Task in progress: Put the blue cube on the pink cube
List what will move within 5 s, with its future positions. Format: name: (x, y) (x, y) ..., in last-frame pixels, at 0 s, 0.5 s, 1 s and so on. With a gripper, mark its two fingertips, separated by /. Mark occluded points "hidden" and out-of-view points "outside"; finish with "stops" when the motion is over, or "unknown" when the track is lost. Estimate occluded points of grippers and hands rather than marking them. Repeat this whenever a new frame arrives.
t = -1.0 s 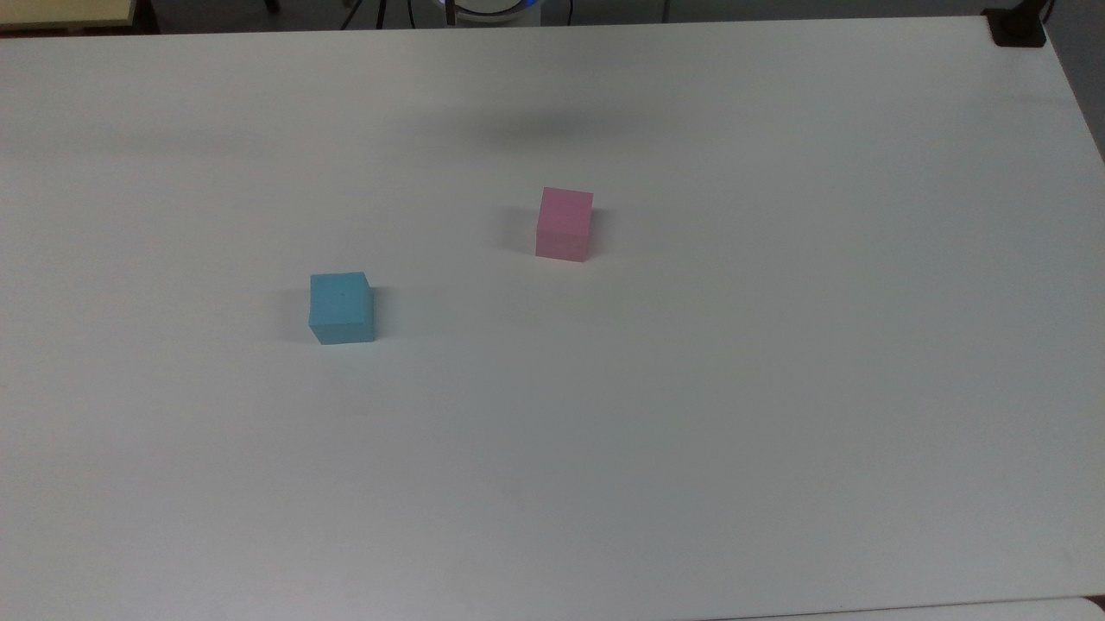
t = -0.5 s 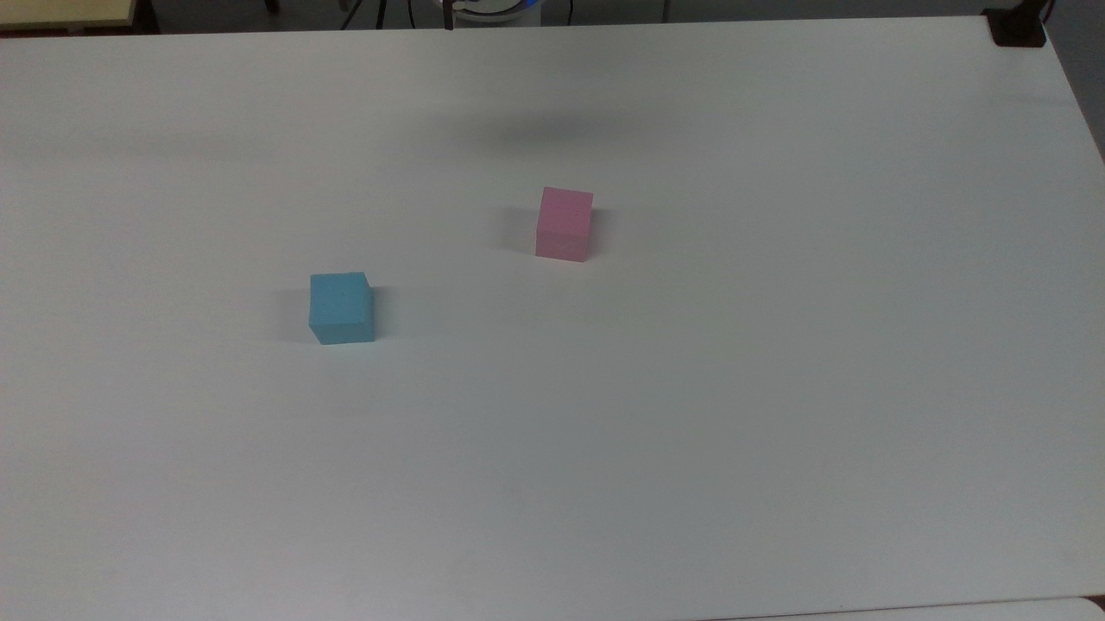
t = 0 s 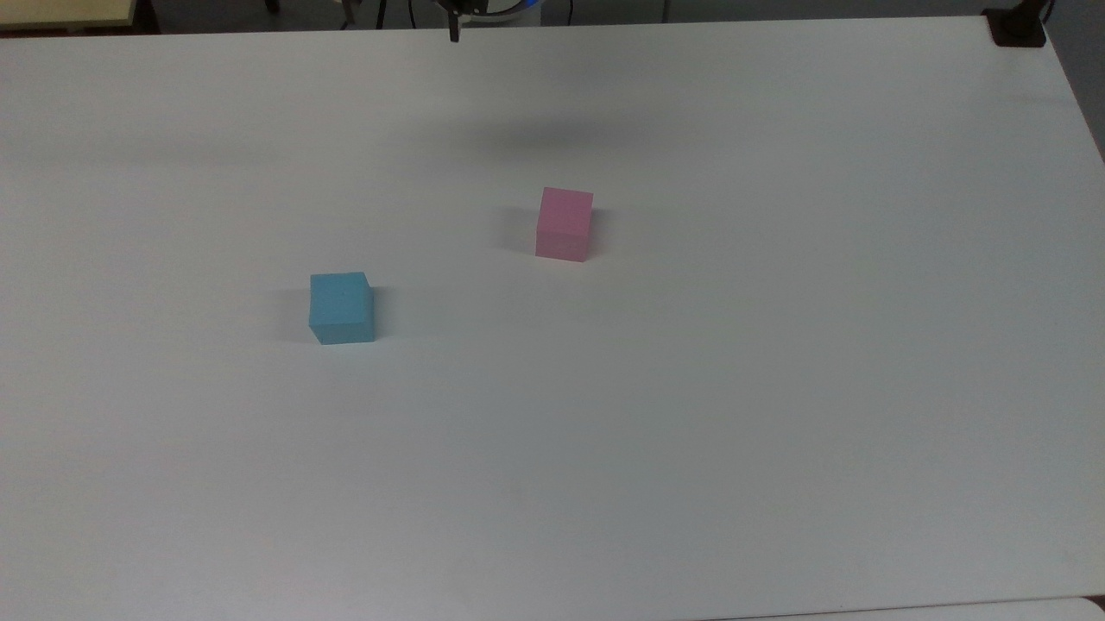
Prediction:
blue cube: (342, 307) (342, 307) (342, 307) (342, 307) (343, 306) (393, 253) (524, 204) (560, 194) (577, 190) stops
gripper: (360, 19)/(451, 35) (401, 74)/(490, 86) (303, 160)/(389, 172) (291, 265)/(370, 276) (308, 313)/(377, 322) (366, 259)/(416, 263) (501, 214)/(549, 214) (539, 207)/(585, 207) (532, 197)/(606, 203) (488, 113)/(570, 126) outside/(490, 7)

